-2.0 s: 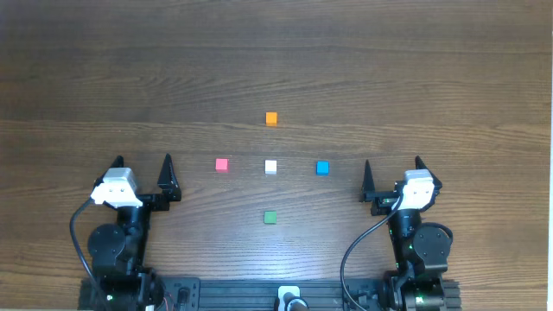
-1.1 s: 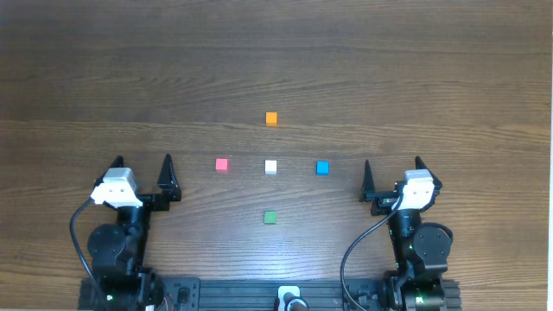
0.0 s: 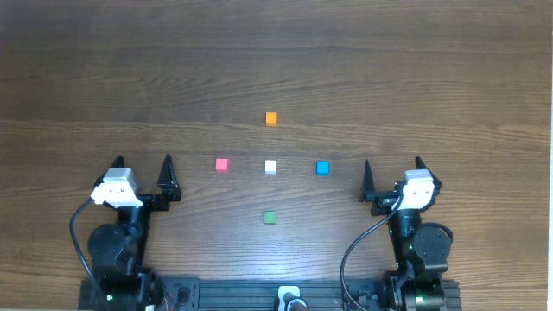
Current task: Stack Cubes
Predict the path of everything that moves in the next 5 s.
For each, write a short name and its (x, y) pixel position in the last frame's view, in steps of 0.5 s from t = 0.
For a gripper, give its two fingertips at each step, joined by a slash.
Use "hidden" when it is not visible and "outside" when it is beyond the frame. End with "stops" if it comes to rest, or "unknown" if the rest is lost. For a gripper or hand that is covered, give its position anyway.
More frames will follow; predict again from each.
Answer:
robot's left gripper: (125, 158)/(169, 155) (123, 158)/(167, 154) (158, 149)/(200, 151) (198, 156)/(236, 155) (207, 160)/(242, 159) (208, 162)/(240, 162) (214, 165)/(235, 165) (221, 165)/(228, 165) (233, 154)/(242, 154) (264, 154)/(272, 154) (270, 164)/(278, 163)

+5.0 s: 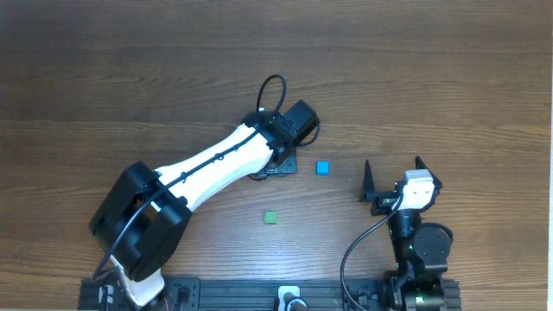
robot's left gripper: (270, 164)/(278, 163) (270, 165)/(278, 165) (270, 165)/(278, 165) (270, 164)/(278, 164) (271, 163)/(279, 162) (271, 162)/(279, 162) (266, 163)/(283, 162) (265, 126)/(290, 122) (264, 119)/(285, 116) (266, 120)/(285, 118) (272, 120)/(280, 119)

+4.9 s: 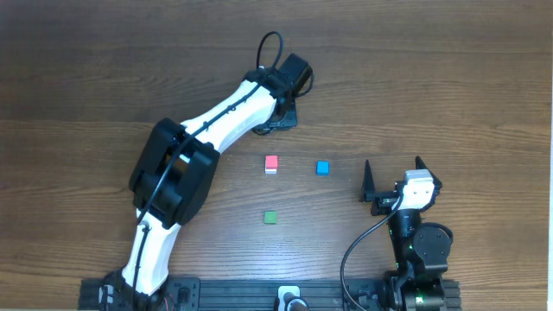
robot's left gripper: (271, 120)/(280, 119) (269, 123)/(277, 123) (287, 134)/(296, 134) (275, 156)/(284, 155) (270, 161)/(279, 160) (272, 159)/(281, 158) (270, 158)/(279, 157) (271, 157)/(280, 156) stops

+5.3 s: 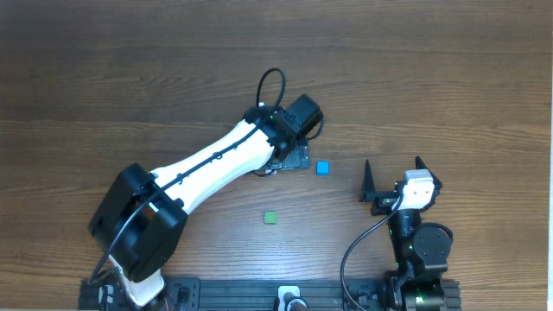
robot's left gripper: (258, 161)/(297, 156) (202, 103)/(242, 82) (114, 140)/(157, 125) (107, 144)/(160, 147) (134, 155)/(180, 160) (133, 155)/(178, 157) (128, 156)/(174, 157) stops
robot's right gripper: (371, 161)/(418, 157) (371, 161)/(418, 157) (371, 161)/(418, 157) (371, 161)/(418, 157) (371, 161)/(418, 157) (371, 161)/(418, 157) (371, 161)/(418, 157) (371, 161)/(418, 157) (362, 159)/(408, 148) (335, 150)/(372, 136) (296, 175)/(330, 166)

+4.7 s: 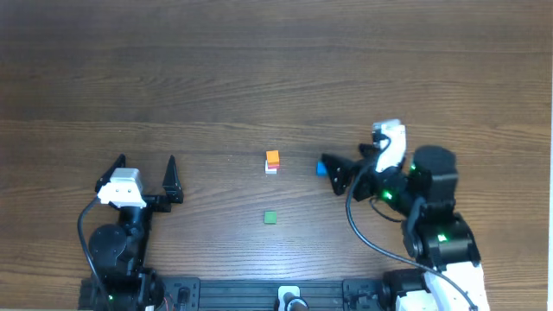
robot's right gripper: (325, 157)/(359, 146) (280, 192)/(317, 184) (258, 206)/(299, 201) (262, 216)/(302, 215) (261, 217)/(300, 217) (262, 217)/(297, 217) (267, 217)/(288, 217) (266, 217)/(283, 217) (265, 217)/(281, 217) (269, 217)/(276, 217) (273, 199)/(280, 199)

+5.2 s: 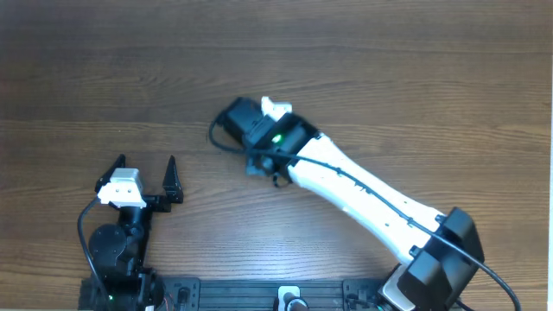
robot's right gripper: (270, 165)/(277, 165) (275, 150)/(281, 150) (272, 151)/(279, 151) (272, 152)/(279, 151) (270, 153)/(276, 152) (266, 154)/(279, 153) (252, 155)/(293, 152) (278, 125)/(324, 124) (311, 148)/(353, 151) (312, 163)/(347, 165) (316, 168)/(339, 170)

